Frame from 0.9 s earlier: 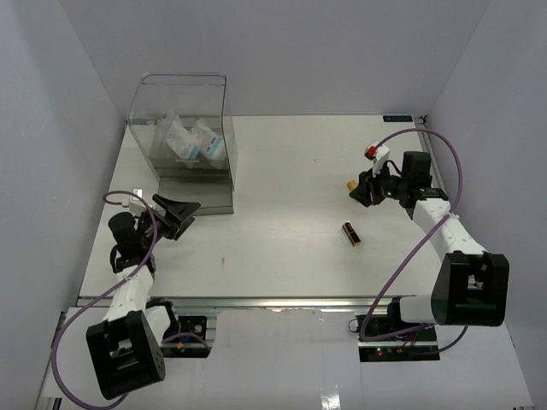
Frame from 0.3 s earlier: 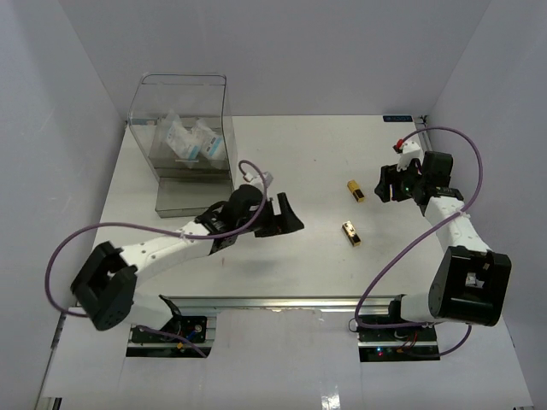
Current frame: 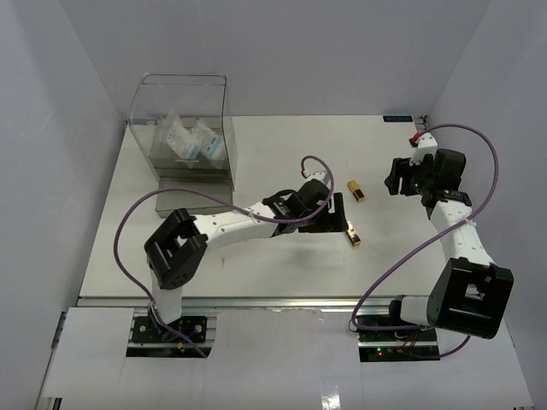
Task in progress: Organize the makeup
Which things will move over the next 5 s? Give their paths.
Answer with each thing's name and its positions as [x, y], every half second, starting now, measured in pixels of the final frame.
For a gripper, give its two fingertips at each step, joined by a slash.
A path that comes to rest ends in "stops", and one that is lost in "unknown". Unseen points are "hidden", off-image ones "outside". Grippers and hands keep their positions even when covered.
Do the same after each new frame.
black lipstick with gold trim: [351, 233] [351, 233] [351, 233] [343, 234] [302, 234] [263, 227] [217, 202] [198, 195] stops
robot's left gripper: [320, 227]/[346, 226] [333, 233]/[358, 232] [343, 231]/[361, 230] [346, 232]/[355, 232] [309, 241]/[316, 243] [262, 223]/[269, 222] [208, 201]/[212, 195] [188, 192]/[190, 185] [182, 197]/[186, 178] [190, 181]/[202, 170] [184, 187]/[203, 186]
robot's right gripper: [385, 181]/[403, 178] [392, 175]/[412, 174] [394, 175]/[414, 175] [397, 174]/[417, 174] [391, 175]/[409, 173] [388, 177]/[406, 175] [388, 177]/[405, 175] [387, 177]/[404, 175] [380, 183]/[395, 179] [340, 205]/[355, 196] [350, 191]/[366, 181]

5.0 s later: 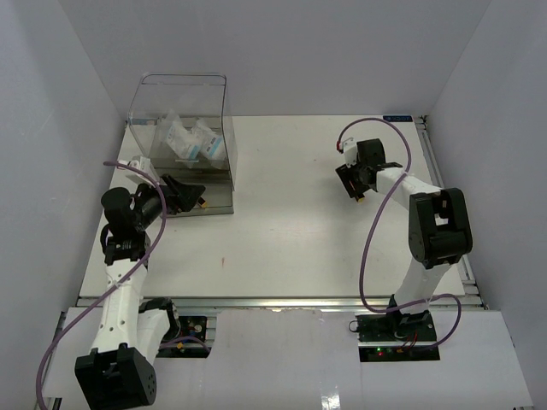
black lipstick with gold trim: [197, 198] [197, 198] [197, 198] [197, 198] [197, 198] [197, 198] [197, 198] [196, 195] [196, 181] hidden hidden
gold lipstick with black panel: [356, 190] [356, 190] [300, 192] [208, 172] hidden [215, 190] [215, 190] [214, 189] hidden hidden hidden
clear organizer drawer: [195, 196] [195, 196] [195, 196] [195, 196] [195, 196] [195, 196] [195, 196] [194, 194] [194, 181] [196, 174] [197, 173]
robot's left gripper: [184, 187]/[203, 186] [180, 187]/[200, 187] [171, 187]/[193, 184] [146, 188]/[171, 179] [144, 189]/[168, 179] [160, 195]/[181, 184] [198, 221]/[200, 218] [197, 224]/[198, 221] [192, 208]/[197, 195] [193, 200]/[199, 183] [194, 208]/[200, 192]
robot's right gripper: [350, 191]/[366, 181] [353, 192]/[359, 189] [324, 193]/[327, 188] [216, 177]/[216, 170] [206, 189]/[208, 181] [217, 209]/[219, 190] [315, 210]/[316, 208] [325, 200]/[326, 197] [325, 200]/[326, 197] [325, 199]/[326, 197] [337, 194]/[338, 191]

